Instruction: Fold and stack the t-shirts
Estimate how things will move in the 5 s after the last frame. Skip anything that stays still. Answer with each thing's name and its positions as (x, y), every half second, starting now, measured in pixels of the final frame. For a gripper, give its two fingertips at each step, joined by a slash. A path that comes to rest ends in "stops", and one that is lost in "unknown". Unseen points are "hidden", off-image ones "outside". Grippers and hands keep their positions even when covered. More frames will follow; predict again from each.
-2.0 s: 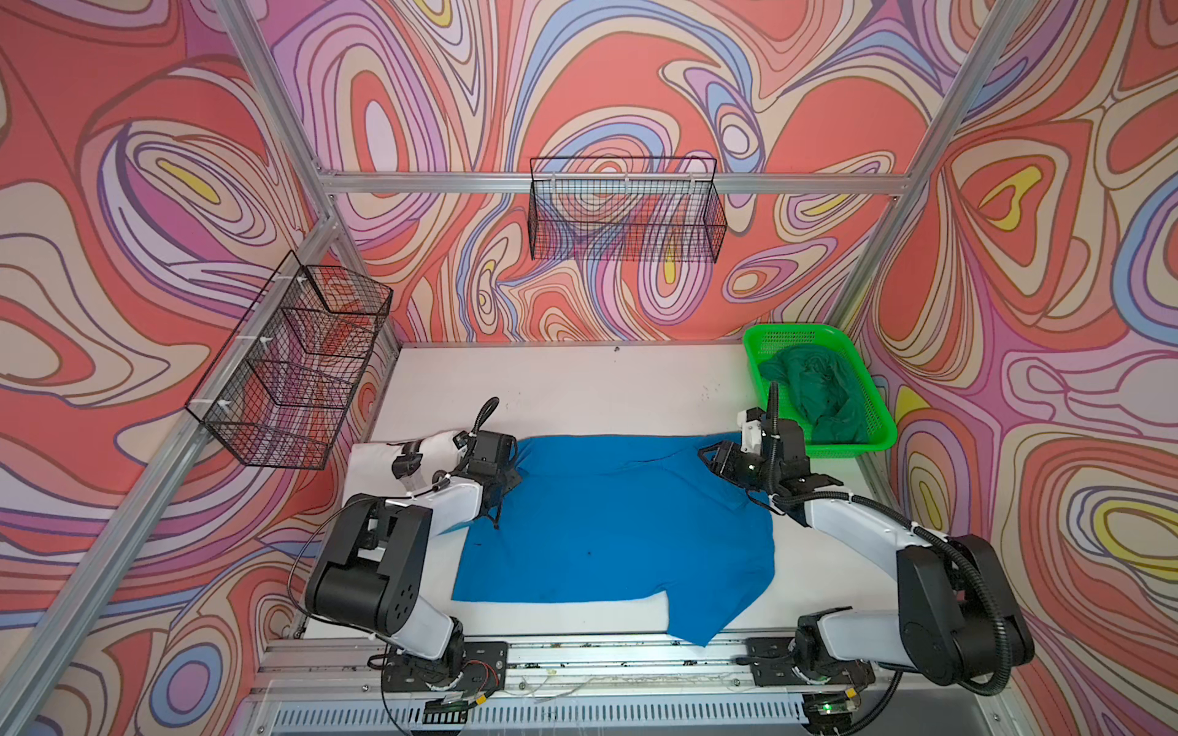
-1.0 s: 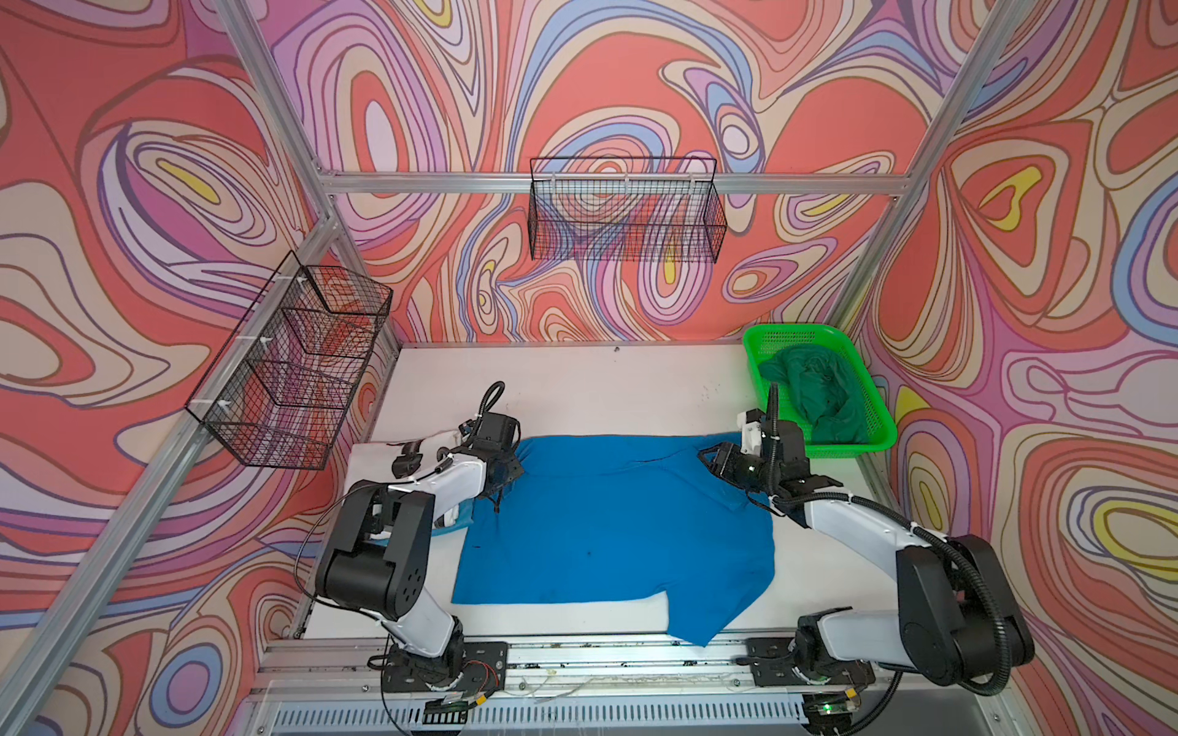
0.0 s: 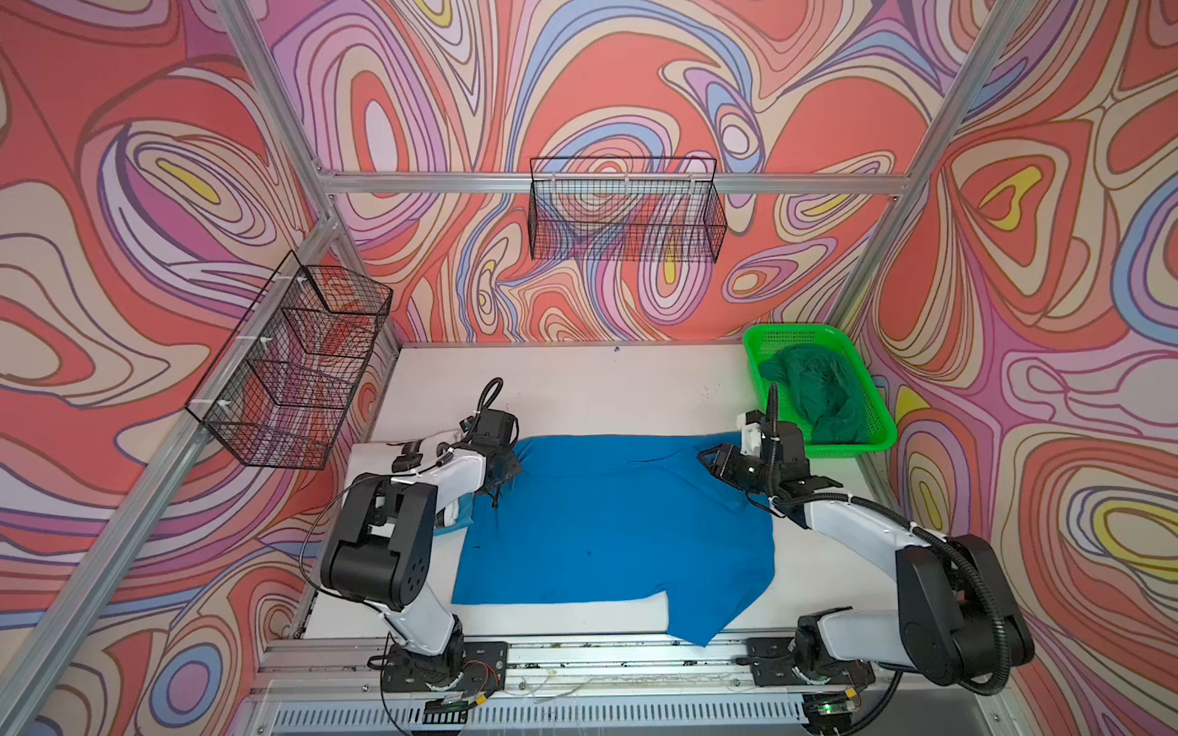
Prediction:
robot's left gripper: (495, 473)/(502, 469) (495, 459)/(495, 459) (487, 424)/(487, 424) (493, 396)/(493, 396) (477, 451)/(505, 429) (482, 488)/(494, 461) (487, 449)/(493, 436) (486, 462)/(493, 448) (491, 451)/(492, 450) (494, 415)/(494, 415) (508, 384)/(508, 384)

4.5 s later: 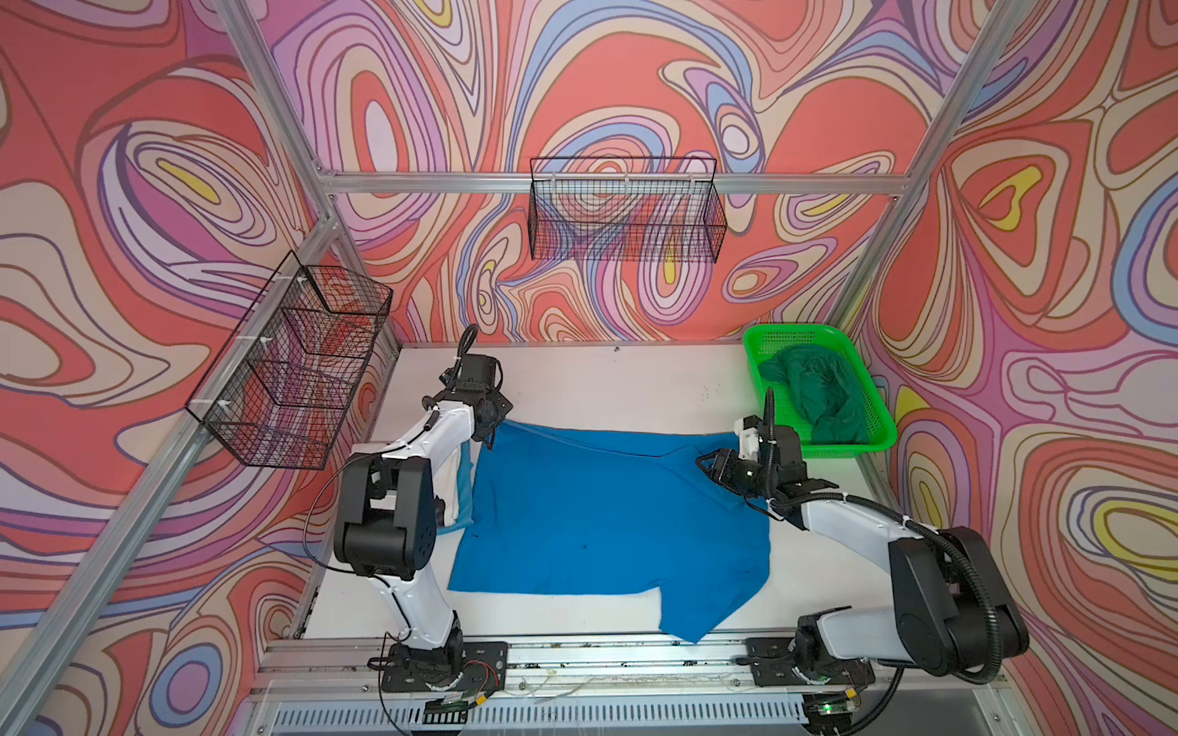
robot's left gripper: (494, 415)/(494, 415) (508, 384)/(508, 384) (508, 426)/(508, 426) (493, 461)/(500, 458) (462, 456)/(493, 433) (447, 440)/(482, 409) (435, 468)/(472, 437) (439, 469)/(475, 438) (439, 469)/(476, 438) stops
robot's right gripper: (696, 460)/(708, 467) (696, 461)/(707, 468) (696, 464)/(707, 470) (701, 463)/(713, 471) (701, 457)/(713, 465) (696, 445)/(707, 452) (688, 453)/(689, 453) (683, 474)/(683, 474) (673, 507)/(677, 508) (681, 470)/(698, 476) (702, 467)/(715, 471)

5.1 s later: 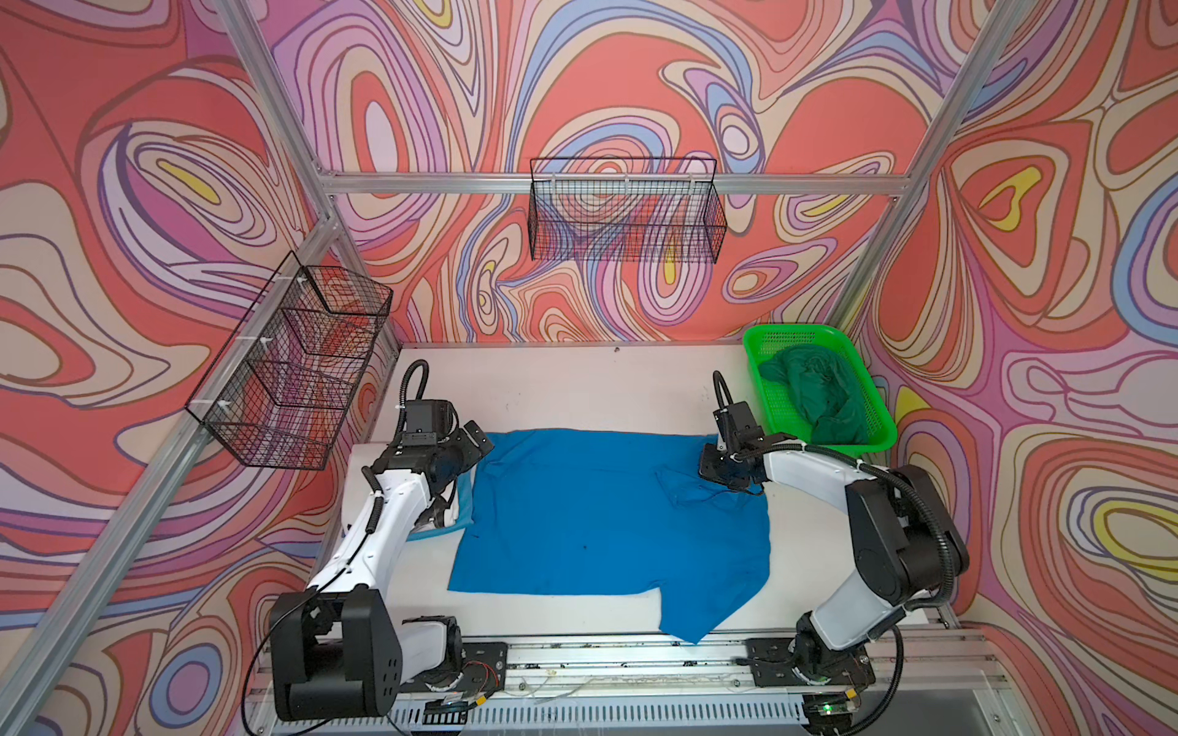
robot's left gripper: (449, 471)/(484, 440) (451, 471)/(486, 440) (451, 471)/(486, 440) (454, 472)/(489, 442) (476, 486)/(500, 458) (491, 488)/(502, 459) (491, 483)/(496, 456) (493, 464)/(496, 452) (495, 452)/(495, 452) (501, 382)/(501, 382) (499, 427)/(499, 427)
robot's right gripper: (700, 469)/(713, 473) (689, 490)/(700, 494) (692, 472)/(704, 475) (681, 507)/(692, 510) (689, 453)/(704, 458) (678, 453)/(692, 459) (671, 458)/(684, 463) stops

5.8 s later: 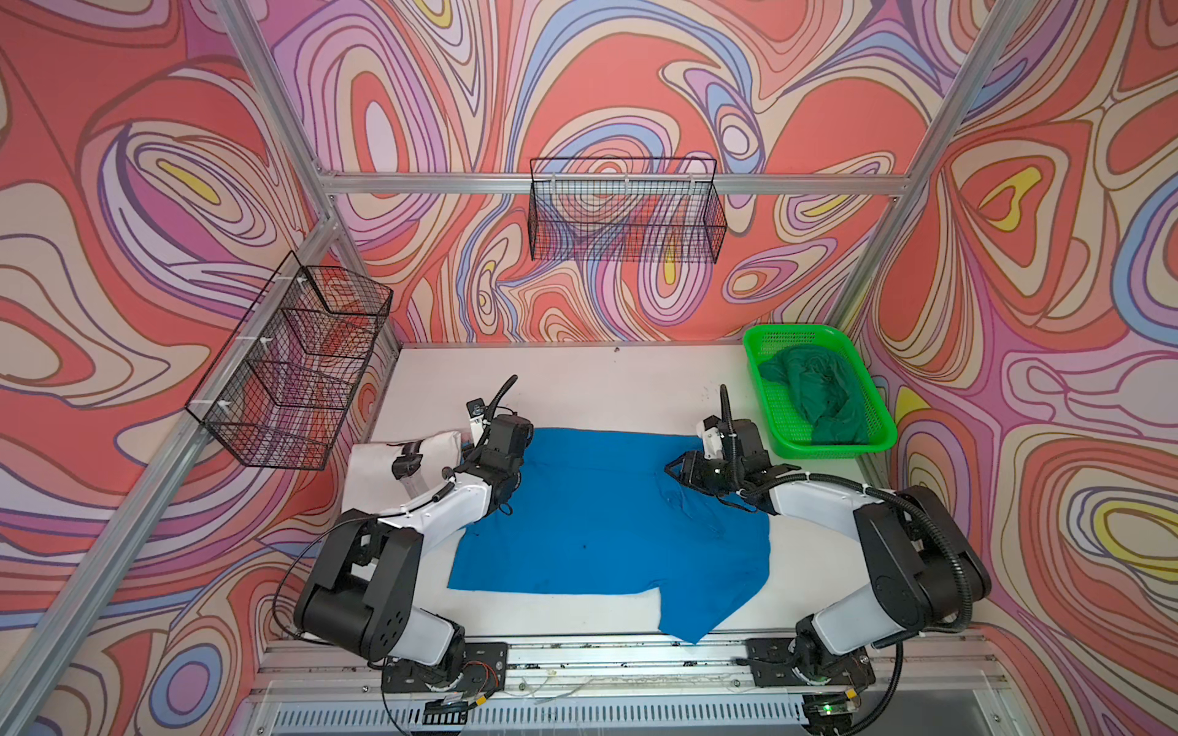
blue t-shirt: (618, 521) (618, 521) (618, 521) (618, 521) (618, 517) (618, 517) (618, 517) (622, 503) (624, 482) stops
robot's left gripper: (476, 446)/(500, 437) (470, 444)/(501, 426) (480, 442)/(503, 428) (483, 449)/(494, 442) (484, 447)/(488, 445) (481, 446)/(488, 442) (479, 447)/(489, 441) (482, 433)/(494, 426) (487, 425)/(508, 410) (467, 471)/(498, 438) (465, 579)/(487, 545)
robot's right gripper: (665, 468)/(678, 473) (668, 458)/(681, 464) (602, 454)/(615, 456) (577, 462)/(588, 463) (584, 457)/(593, 458) (602, 471)/(614, 471) (704, 454)/(719, 462) (718, 441)/(730, 450) (709, 417)/(722, 426) (724, 454)/(745, 466) (723, 522)/(749, 535)

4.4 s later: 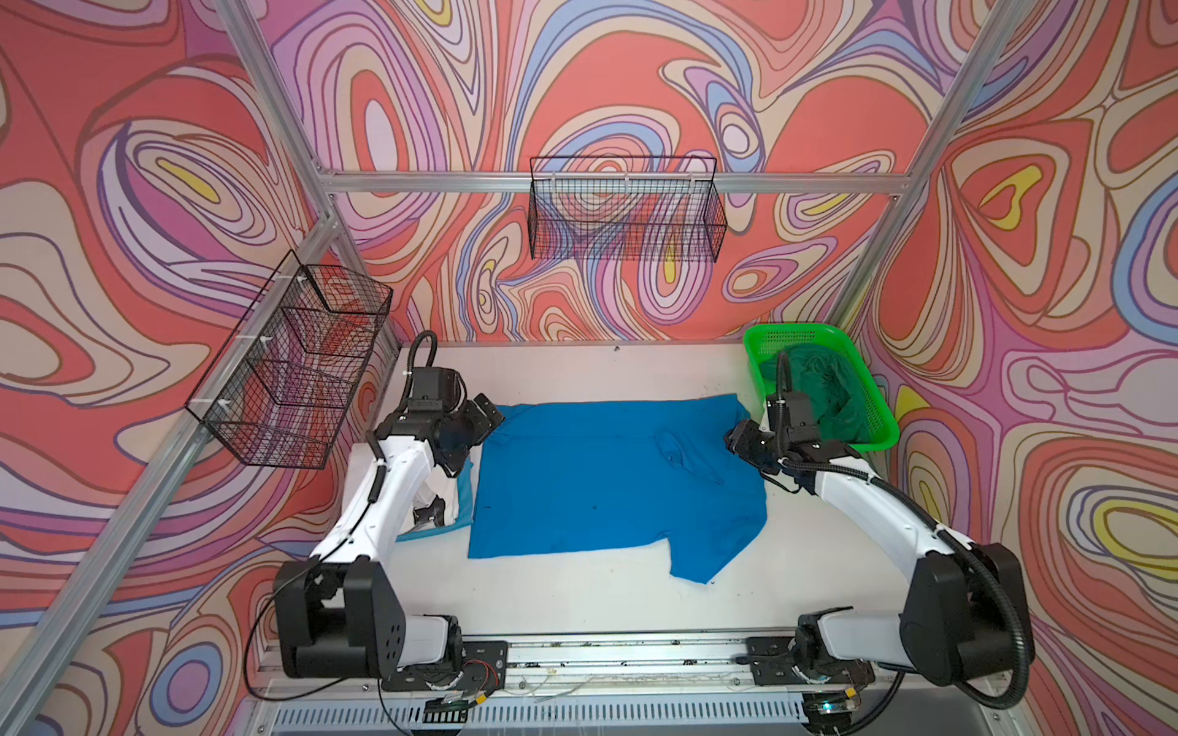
robot's left gripper: (470, 449)/(500, 417) (464, 570)/(488, 535) (463, 568)/(479, 548) (471, 547)/(472, 546) (475, 544)/(475, 544) (478, 538)/(478, 538) (483, 533)/(483, 533) (488, 525)/(488, 525) stops
robot's right gripper: (725, 437)/(744, 448) (723, 517)/(749, 529) (725, 525)/(751, 537) (724, 526)/(751, 537) (716, 571)/(736, 578) (704, 573)/(721, 578) (711, 578)/(724, 582) (697, 579)/(715, 584) (690, 564)/(708, 568) (686, 566)/(700, 568) (688, 563)/(688, 563)

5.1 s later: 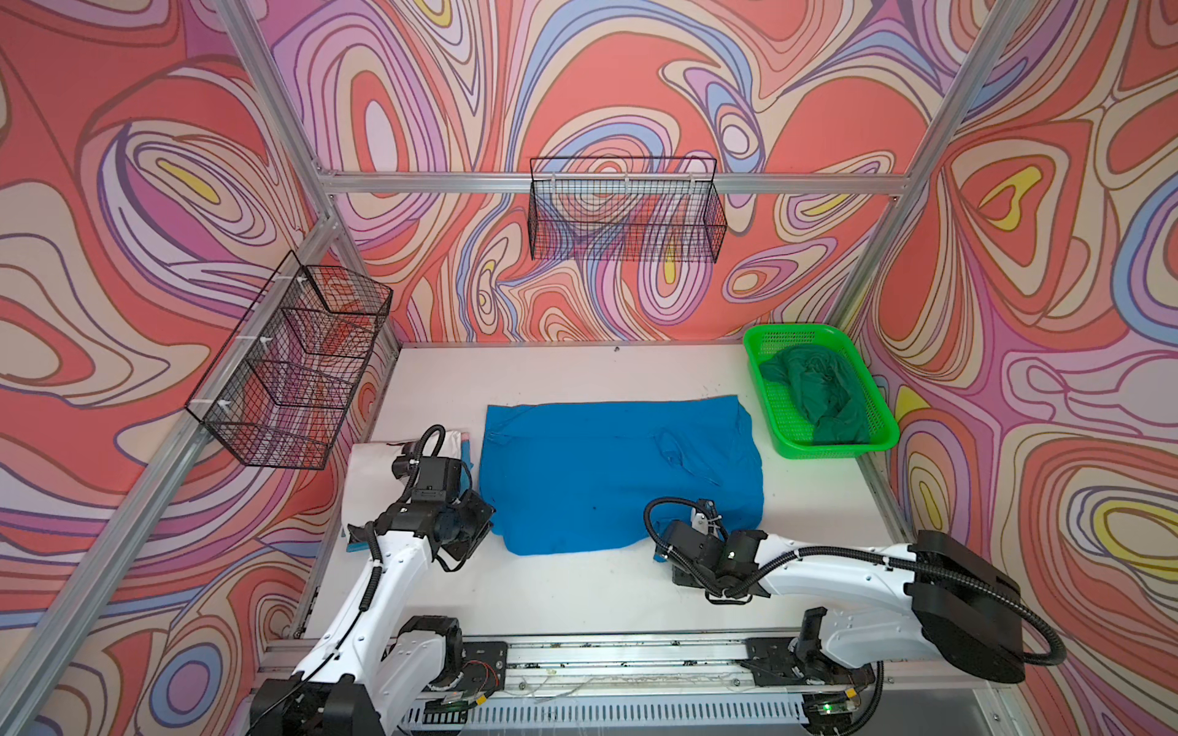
blue t-shirt: (624, 478) (622, 477) (622, 473) (621, 466) (624, 460) stops
robot's left gripper: (491, 525)/(491, 524) (490, 525)/(490, 525) (487, 529)/(487, 529) (482, 511)/(482, 511) (482, 499)/(482, 499) (482, 478)/(482, 478) (483, 469)/(483, 469) (483, 468)/(483, 468) (481, 465)/(482, 464) (466, 474)/(491, 447) (459, 472)/(491, 439)
robot's right gripper: (689, 564)/(689, 564) (722, 542)/(722, 542) (767, 518)/(767, 518) (775, 486)/(775, 486) (764, 448)/(764, 448) (741, 422)/(741, 422) (734, 411)/(734, 411) (732, 406)/(732, 406) (726, 401)/(726, 401) (723, 406)/(723, 406) (713, 410)/(713, 410)

